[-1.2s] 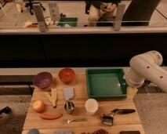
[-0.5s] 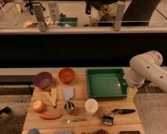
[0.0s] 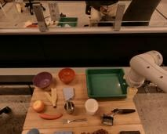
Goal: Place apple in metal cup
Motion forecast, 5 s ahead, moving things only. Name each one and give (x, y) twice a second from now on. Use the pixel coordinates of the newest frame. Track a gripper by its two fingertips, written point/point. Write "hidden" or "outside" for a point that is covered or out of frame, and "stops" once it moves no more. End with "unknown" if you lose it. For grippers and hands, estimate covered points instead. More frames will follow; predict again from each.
robot gripper: (131, 99)/(129, 94) (127, 99)/(125, 95) (122, 100)/(120, 96) (118, 101)/(116, 97) (114, 102)/(112, 97) (110, 103)/(108, 98) (106, 103)/(104, 99) (102, 104)/(99, 99) (98, 105)/(95, 100) (93, 106)/(91, 101) (90, 106)/(87, 101)

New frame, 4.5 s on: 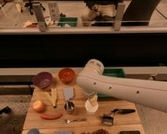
robot gripper: (93, 106)/(91, 101) (90, 106)/(87, 101) (86, 107)/(83, 102) (82, 107)/(79, 102) (78, 108)/(75, 102) (74, 108)/(71, 103) (70, 109)/(67, 103) (66, 109)/(63, 104) (62, 110)/(59, 104) (58, 110)/(56, 104) (54, 111)/(52, 105)

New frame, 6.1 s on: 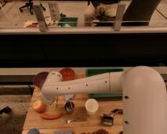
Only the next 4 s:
robot gripper: (53, 112)/(49, 106) (52, 112)/(47, 106) (51, 112)/(46, 106) (50, 112)/(44, 106) (49, 112)/(43, 106) (48, 112)/(41, 106) (46, 112)/(40, 106) (45, 112)/(38, 106) (45, 112)/(37, 106)

